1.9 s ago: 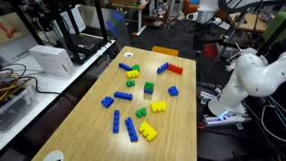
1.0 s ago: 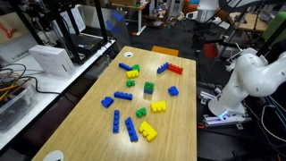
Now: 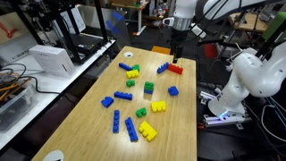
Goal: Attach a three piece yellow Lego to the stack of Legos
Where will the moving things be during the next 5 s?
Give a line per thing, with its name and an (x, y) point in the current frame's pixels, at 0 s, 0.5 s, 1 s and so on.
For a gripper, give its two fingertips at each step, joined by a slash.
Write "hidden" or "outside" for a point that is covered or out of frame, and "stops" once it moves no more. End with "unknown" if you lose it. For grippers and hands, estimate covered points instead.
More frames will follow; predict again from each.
gripper: (171, 54)/(174, 62) (162, 63)/(167, 72) (161, 66)/(165, 75) (160, 66)/(165, 75) (160, 67)/(165, 76) (159, 73)/(164, 83) (159, 82)/(163, 93) (156, 92)/(161, 103) (154, 98)/(159, 110) (152, 99)/(157, 111) (149, 101)/(153, 112)

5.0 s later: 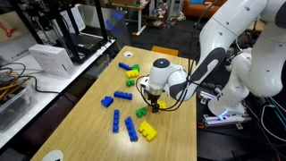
yellow three-stud Lego brick: (159, 106) (159, 106) (159, 106) (159, 106) (160, 105) (159, 105) (156, 99) (153, 88) (155, 72) (156, 63) (153, 64)
gripper: (149, 101)/(153, 112) (147, 100)/(151, 112) (149, 100)/(152, 111) (150, 100)/(153, 112) (150, 103)/(153, 112) (151, 104)/(152, 111) (146, 98)/(147, 105) (143, 84)/(144, 91) (145, 70)/(146, 73) (147, 61)/(148, 61) (146, 59)/(147, 57)

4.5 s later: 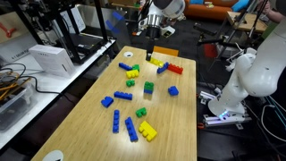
yellow three-stud Lego brick: (156, 62) (153, 64) (149, 65) (147, 66) (147, 66) (147, 66) (147, 66) (147, 66) (147, 66) (150, 69) (150, 74)
gripper: (147, 60)/(148, 61) (146, 60)/(147, 57) (142, 65)/(142, 61) (141, 67)/(140, 63) (141, 67)/(140, 63) (141, 67)/(140, 63) (141, 67)/(140, 63) (141, 67)/(140, 63) (141, 67)/(141, 63) (144, 70)/(144, 66) (144, 76)/(144, 72)

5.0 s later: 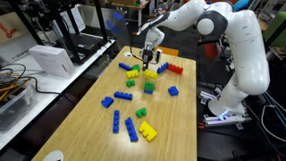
yellow three-stud Lego brick: (150, 74) (150, 76) (149, 78) (148, 79) (147, 81) (147, 81) (148, 80) (148, 79) (148, 80) stops
gripper: (144, 76)/(144, 72) (144, 78)/(144, 74) (144, 79)/(144, 75) (143, 80)/(143, 76) (141, 82)/(141, 78) (141, 82)/(141, 78) (142, 82)/(143, 77) (142, 82)/(142, 77) (142, 83)/(142, 78) stops

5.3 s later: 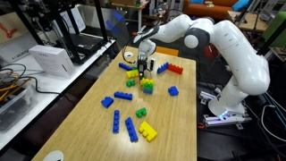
gripper: (141, 85)/(141, 80) (141, 85)/(141, 81) (141, 84)/(141, 79) (141, 79)/(141, 77) (139, 72)/(140, 71) (141, 70)/(142, 71) (149, 70)/(150, 73) (152, 75)/(153, 77) (151, 79)/(151, 79) stops

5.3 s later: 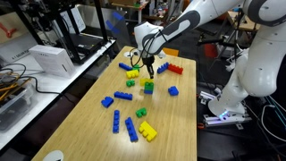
yellow three-stud Lego brick: (147, 82) (147, 82) (147, 83) (146, 83) (145, 84) (144, 86) (143, 87) (143, 88) (142, 90) (142, 92) (142, 92)
green and blue Lego stack: (149, 88) (149, 88) (149, 89) (148, 90) (148, 91) (146, 92) (145, 94) (145, 94) (145, 97) (144, 99) (143, 99)
gripper: (152, 78)/(152, 78) (152, 78)/(152, 78) (152, 79)/(152, 79) (151, 79)/(151, 79) (151, 79)/(151, 79) (150, 82)/(150, 82) (148, 83)/(148, 83) (149, 84)/(149, 84) (148, 85)/(148, 85) (148, 88)/(150, 90) (147, 84)/(152, 88)

